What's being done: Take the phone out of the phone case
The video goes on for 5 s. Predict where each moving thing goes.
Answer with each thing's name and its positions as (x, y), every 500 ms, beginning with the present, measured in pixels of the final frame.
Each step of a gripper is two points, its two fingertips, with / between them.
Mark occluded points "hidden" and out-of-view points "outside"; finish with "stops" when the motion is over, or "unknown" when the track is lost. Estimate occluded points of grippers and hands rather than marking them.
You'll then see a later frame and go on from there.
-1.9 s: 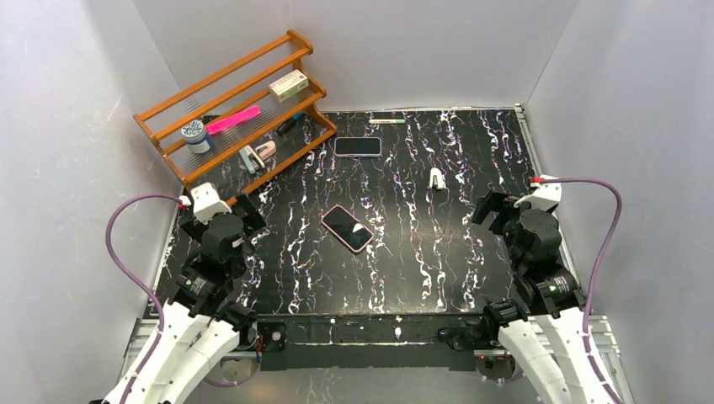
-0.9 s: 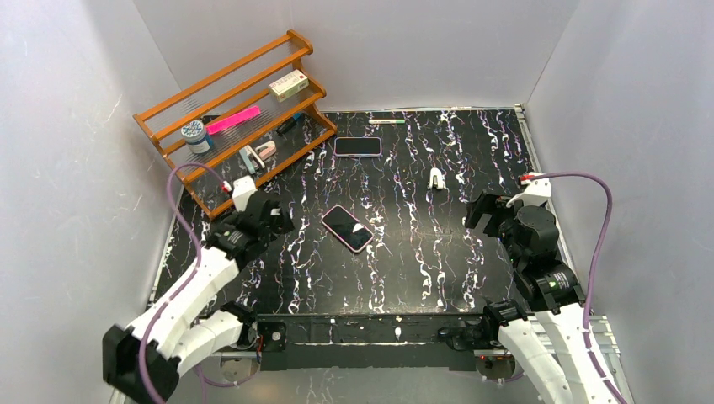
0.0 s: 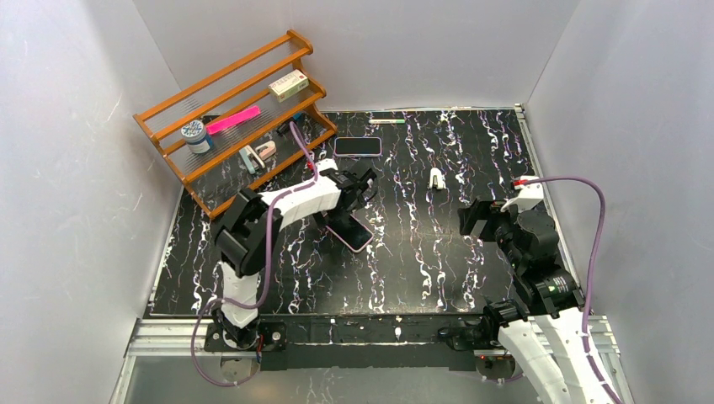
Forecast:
black phone: (347, 229) (347, 229) (347, 229) (345, 239) (346, 244) (347, 244) (347, 242) (347, 225) (357, 203) (359, 192) (352, 185)
pink phone case: (347, 229) (347, 229) (347, 229) (345, 239) (346, 244) (347, 244) (347, 242) (347, 225) (357, 203) (359, 192) (352, 185)
robot's left gripper: (324, 221)/(349, 206) (326, 227)/(349, 210) (331, 232)/(352, 216) (331, 237)/(349, 224) (334, 241)/(352, 227) (338, 242)/(355, 227) (337, 241)/(353, 226) (324, 217)/(345, 199) (325, 197)/(341, 185) (344, 186)/(351, 176) (349, 175)/(351, 172)
robot's right gripper: (460, 209)/(493, 210) (456, 210)/(489, 210) (447, 216)/(479, 213) (424, 227)/(449, 222) (385, 250)/(403, 247) (363, 260)/(379, 259) (355, 250)/(358, 250) (355, 238)/(358, 238) (369, 213)/(370, 214) (370, 203)/(370, 204) (363, 198)/(363, 199)

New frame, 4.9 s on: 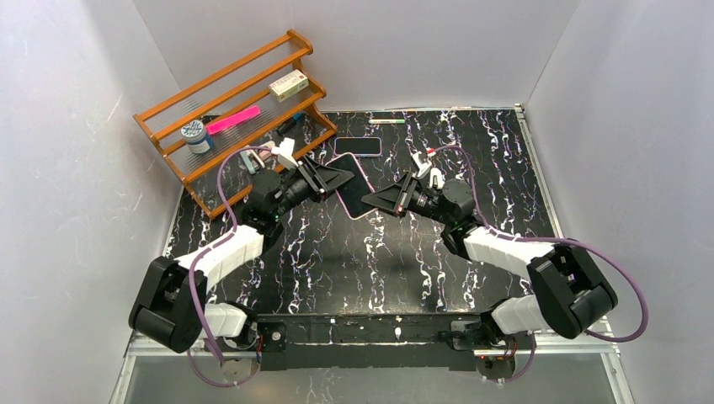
black phone: (353, 185) (347, 179) (341, 172) (342, 169) (343, 171) (343, 174) (343, 176) (343, 175) (343, 174) (342, 170) (340, 159)
pink phone case: (353, 185) (347, 179) (341, 172) (342, 169) (343, 171) (343, 174) (343, 176) (343, 175) (343, 174) (342, 170) (340, 159)
robot's left gripper: (349, 177)/(351, 173) (345, 167)/(345, 166) (333, 158)/(333, 157) (335, 158)/(335, 157) (334, 159)/(333, 158) (333, 161)/(333, 160) (336, 163)/(335, 162) (335, 162)/(335, 161) (336, 162)/(335, 161) (336, 159)/(336, 158) (335, 146)/(335, 145)
robot's right gripper: (363, 198)/(363, 199) (361, 192)/(363, 196) (354, 199)/(357, 201) (349, 199)/(351, 200) (351, 197)/(353, 196) (346, 203)/(348, 200) (347, 214)/(350, 209) (352, 205)/(357, 201) (351, 199)/(354, 197) (350, 201)/(351, 200) (346, 189)/(347, 187)

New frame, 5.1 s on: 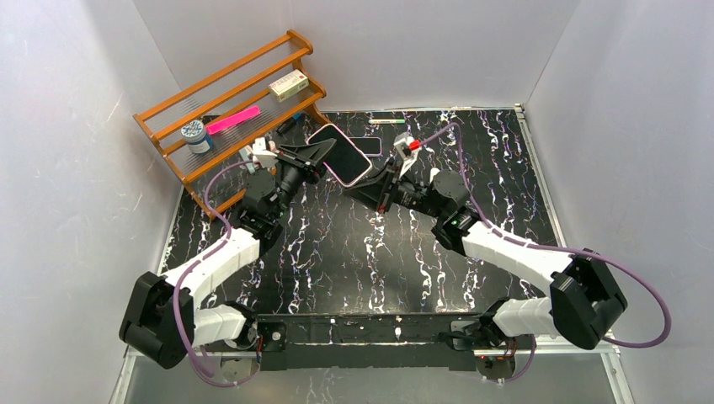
black phone: (339, 155) (344, 167) (338, 174) (343, 175) (343, 172) (343, 167) (343, 166) (342, 166) (340, 165) (347, 167) (351, 170)
pink phone case: (339, 155) (344, 167) (338, 174) (343, 175) (343, 172) (343, 167) (343, 166) (342, 166) (340, 165) (347, 167) (351, 170)
robot's left gripper: (336, 142)/(336, 141) (341, 152)/(341, 151) (341, 158)/(342, 157) (348, 160)/(349, 160) (349, 157)/(349, 157) (350, 153)/(350, 152) (350, 152)/(350, 151) (349, 150)/(349, 149) (348, 149)/(348, 149) (350, 146)/(350, 145) (359, 152)/(358, 151)
robot's right gripper: (344, 190)/(346, 188) (351, 201)/(353, 198) (365, 221)/(372, 206) (357, 217)/(359, 203) (354, 212)/(354, 204) (354, 206)/(354, 206) (355, 213)/(354, 200) (352, 208)/(350, 198) (351, 205)/(351, 204) (351, 200)/(351, 199) (349, 179)/(349, 179)

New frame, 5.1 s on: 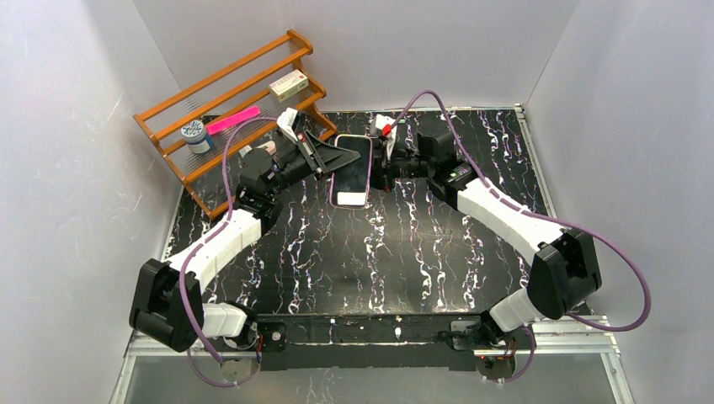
black phone: (351, 171) (352, 179) (351, 173) (347, 171) (345, 166) (346, 164) (348, 165) (346, 163) (357, 151) (360, 143) (361, 141)
pink phone case: (351, 171) (352, 179) (351, 173) (347, 171) (345, 166) (346, 164) (348, 165) (346, 163) (357, 151) (360, 143) (361, 141)
robot's left gripper: (359, 155)/(359, 154) (362, 165)/(362, 164) (358, 155)/(359, 154) (349, 155)/(350, 154) (347, 148)/(347, 147) (346, 146)/(347, 145) (353, 149)/(353, 148) (347, 149)/(347, 148) (338, 164)/(342, 159) (338, 181)/(346, 177) (345, 183)/(352, 178)
robot's right gripper: (351, 180)/(352, 179) (362, 200)/(365, 187) (368, 202)/(374, 186) (366, 194)/(372, 190) (361, 192)/(365, 194) (359, 188)/(361, 192) (357, 184)/(359, 188) (354, 184)/(354, 185) (366, 168)/(366, 168) (368, 162)/(369, 162) (368, 160)/(368, 161)

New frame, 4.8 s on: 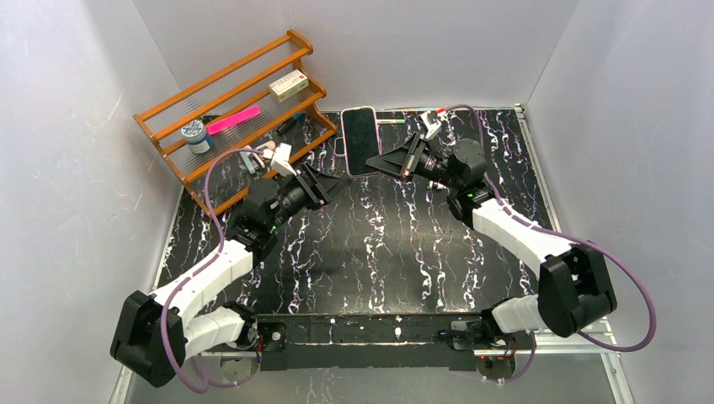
black phone: (360, 142) (361, 141) (365, 136) (363, 139) (364, 143) (373, 162) (386, 191) (395, 213) stops
pink phone case: (360, 142) (361, 141) (365, 136) (363, 139) (364, 143) (360, 158) (351, 180) (365, 205) (369, 220) stops
robot's left gripper: (342, 184)/(350, 179) (348, 181)/(354, 177) (353, 177)/(358, 171) (355, 171)/(358, 165) (359, 168)/(361, 164) (359, 179)/(360, 178) (348, 194)/(349, 193) (363, 223)/(364, 223) (365, 234)/(366, 234) (364, 235)/(371, 230) (351, 238)/(370, 224)
robot's right gripper: (368, 161)/(368, 161) (368, 160)/(369, 161) (371, 158)/(371, 158) (370, 162)/(370, 162) (371, 164)/(371, 165) (373, 180)/(373, 180) (392, 208)/(392, 209) (404, 226)/(404, 227) (403, 231)/(404, 231) (399, 231)/(402, 233) (396, 223)/(412, 230)

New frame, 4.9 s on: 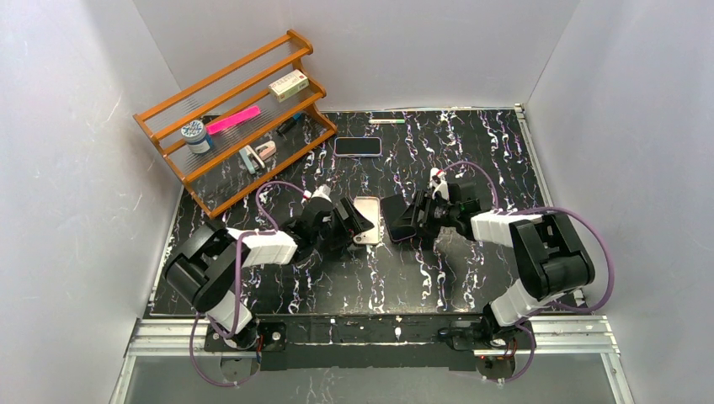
phone with lavender case: (358, 146) (358, 146) (358, 146) (358, 146) (358, 146) (359, 147) (363, 155) (371, 159) (363, 161) (328, 192) (299, 225)
robot's left gripper: (354, 237)/(372, 224) (338, 230)/(362, 217) (340, 208)/(366, 195) (342, 151)/(368, 144) (349, 134)/(374, 134) (352, 135)/(376, 137) (347, 163)/(370, 165) (349, 163)/(376, 168) (354, 154)/(376, 156) (313, 190)/(333, 192) (283, 233)/(311, 232)
robot's right gripper: (395, 224)/(410, 231) (398, 224)/(418, 232) (392, 231)/(413, 236) (398, 218)/(420, 220) (403, 228)/(427, 230) (406, 236)/(431, 238) stops

